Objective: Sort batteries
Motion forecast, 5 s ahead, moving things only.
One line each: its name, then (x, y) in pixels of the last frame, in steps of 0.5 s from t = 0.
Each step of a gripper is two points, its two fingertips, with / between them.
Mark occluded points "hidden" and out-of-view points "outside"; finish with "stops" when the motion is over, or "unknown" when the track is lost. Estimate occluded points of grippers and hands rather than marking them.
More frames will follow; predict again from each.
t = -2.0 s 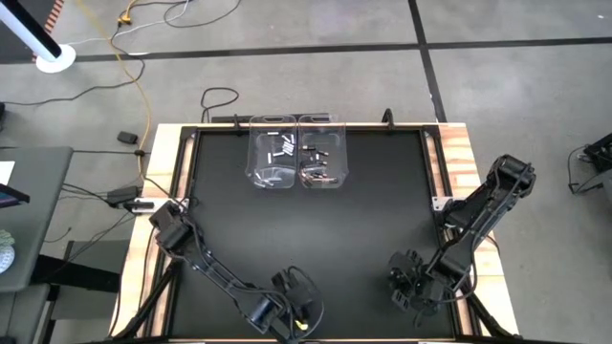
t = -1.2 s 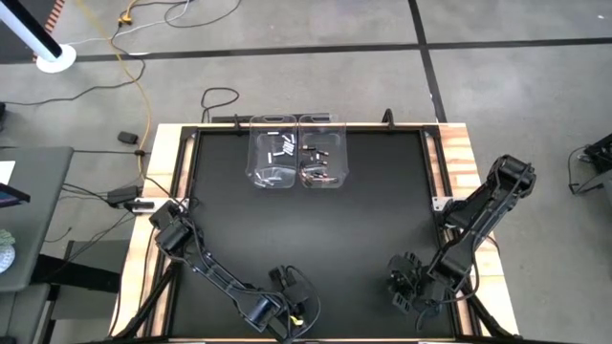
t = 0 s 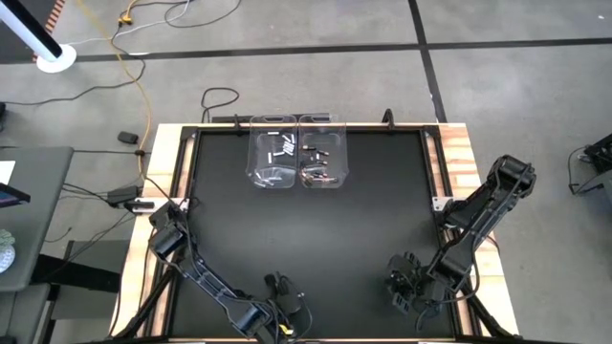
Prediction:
white battery: (298, 295) hidden hidden hidden hidden hidden hidden (270, 158) hidden hidden (269, 158)
robot's left gripper: (290, 295)/(291, 296) (294, 290)/(294, 292) (301, 234)/(302, 236) (297, 158)/(298, 160) (281, 144)/(282, 146) (276, 154)/(277, 156) (277, 150)/(278, 155) (263, 131)/(264, 137) (268, 130)/(271, 136) (279, 149)/(283, 155) (298, 193)/(300, 200)
robot's right gripper: (382, 293)/(384, 286) (381, 292)/(383, 285) (375, 286)/(378, 279) (364, 266)/(368, 260) (349, 232)/(355, 228) (343, 215)/(349, 212) (342, 214)/(348, 211) (345, 214)/(351, 211) (356, 219)/(360, 213) (377, 215)/(381, 208) (373, 212)/(375, 205)

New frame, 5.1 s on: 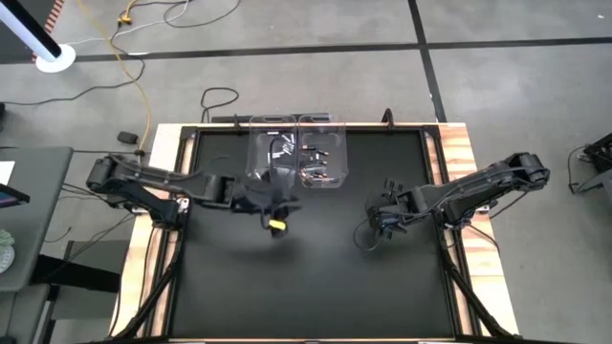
robot's left gripper: (299, 199)/(301, 206) (273, 215)/(272, 221) (252, 207)/(252, 212) (242, 196)/(242, 202) (238, 194)/(237, 200) (241, 199)/(240, 204) stops
robot's right gripper: (373, 213)/(375, 205) (372, 213)/(374, 205) (366, 210)/(369, 202) (364, 204)/(367, 196) (364, 204)/(367, 196) (365, 205)/(367, 198) (369, 217)/(370, 209) (381, 220)/(379, 213) (385, 211)/(383, 203) (382, 203)/(381, 195) (379, 206)/(378, 198)

